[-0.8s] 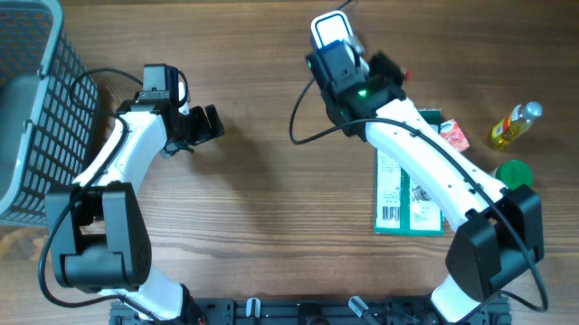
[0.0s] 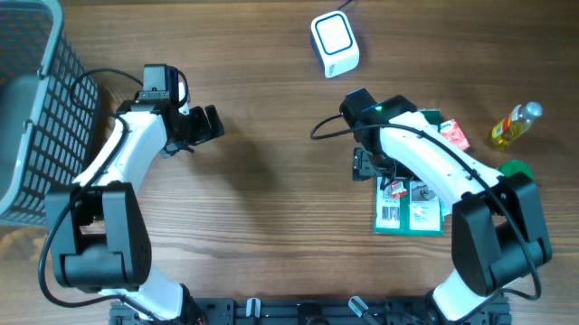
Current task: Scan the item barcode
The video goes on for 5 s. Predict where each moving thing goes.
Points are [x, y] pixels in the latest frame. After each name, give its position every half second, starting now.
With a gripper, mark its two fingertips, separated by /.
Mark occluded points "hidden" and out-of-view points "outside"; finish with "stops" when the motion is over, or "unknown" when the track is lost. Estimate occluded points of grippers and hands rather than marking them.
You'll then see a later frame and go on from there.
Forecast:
robot's left gripper: [184, 143]/[221, 128] [184, 143]/[221, 129] [184, 143]/[221, 129] [184, 143]/[221, 129] [184, 143]/[221, 129] [184, 143]/[221, 129] [184, 143]/[221, 129] [184, 143]/[221, 129] [184, 143]/[221, 129] [184, 143]/[221, 129] [140, 101]/[188, 88]
robot's right gripper: [371, 175]/[416, 176] [328, 95]/[368, 105] [327, 90]/[368, 100] [390, 41]/[437, 55] [491, 145]/[541, 164] [503, 187]/[544, 198] [458, 155]/[512, 156] [407, 169]/[457, 164] [402, 171]/[453, 162] stops

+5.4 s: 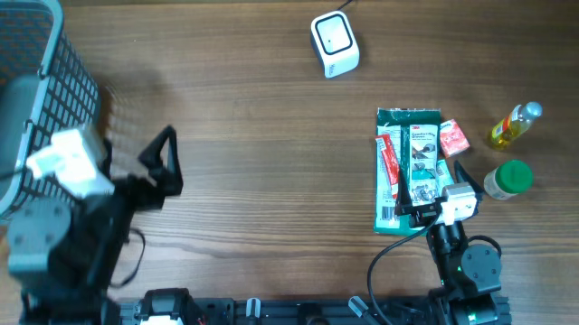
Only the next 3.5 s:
robot's left gripper: [113, 135]/[168, 126] [131, 170]/[181, 167] [133, 155]/[186, 165] [163, 172]/[205, 172] [155, 171]/[203, 173] stops

